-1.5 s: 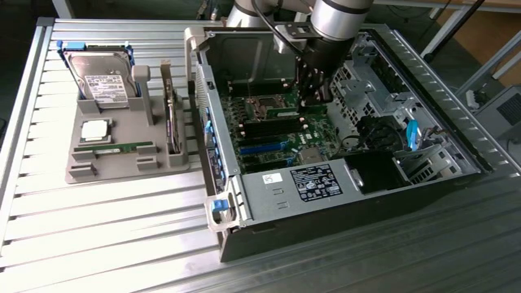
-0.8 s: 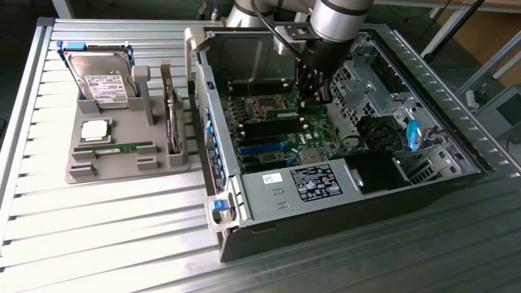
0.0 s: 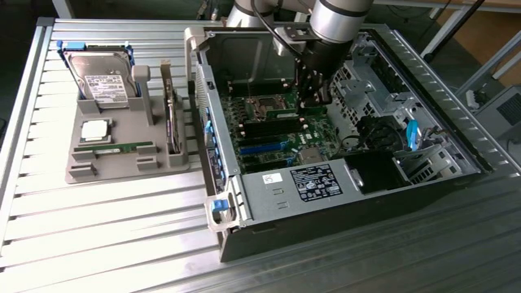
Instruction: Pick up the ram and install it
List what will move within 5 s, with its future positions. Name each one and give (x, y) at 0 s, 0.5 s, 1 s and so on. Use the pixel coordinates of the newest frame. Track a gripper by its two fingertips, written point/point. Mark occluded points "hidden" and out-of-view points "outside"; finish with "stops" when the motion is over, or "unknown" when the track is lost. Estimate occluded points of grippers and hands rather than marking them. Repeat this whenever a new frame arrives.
green RAM stick: (295, 112) (293, 114) (292, 116) (291, 117) (290, 119) (288, 121) (287, 123) (287, 124) (283, 120) (278, 122) (275, 124)
black robot gripper: (301, 112)/(300, 108) (300, 114)/(298, 110) (299, 116)/(297, 112) (297, 117)/(296, 113) (296, 119)/(294, 115) (295, 121)/(293, 117) (294, 122)/(292, 118) (293, 123)/(291, 119) (290, 120)/(288, 116) (286, 121)/(284, 117) (283, 123)/(281, 119)

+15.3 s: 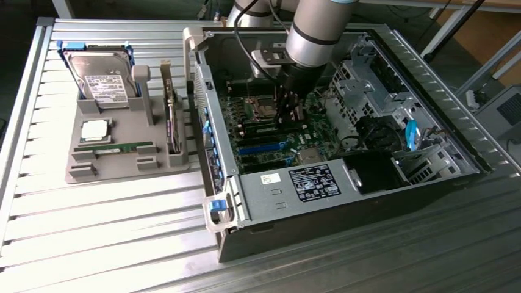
black robot gripper: (280, 127)/(278, 123) (281, 127)/(279, 123) (281, 127)/(279, 123) (281, 126)/(280, 122) (282, 125)/(280, 121) (282, 124)/(280, 120) (282, 123)/(281, 119) (282, 122)/(281, 118) (283, 121)/(282, 117) (288, 121)/(286, 117) (293, 120)/(291, 116)

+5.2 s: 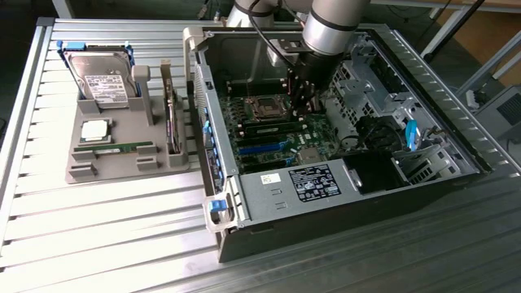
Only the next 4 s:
black robot gripper: (295, 120)/(293, 116) (300, 119)/(299, 115) (306, 118)/(304, 114) (311, 117)/(310, 113) (315, 116)/(314, 112) (318, 115)/(316, 111) stops

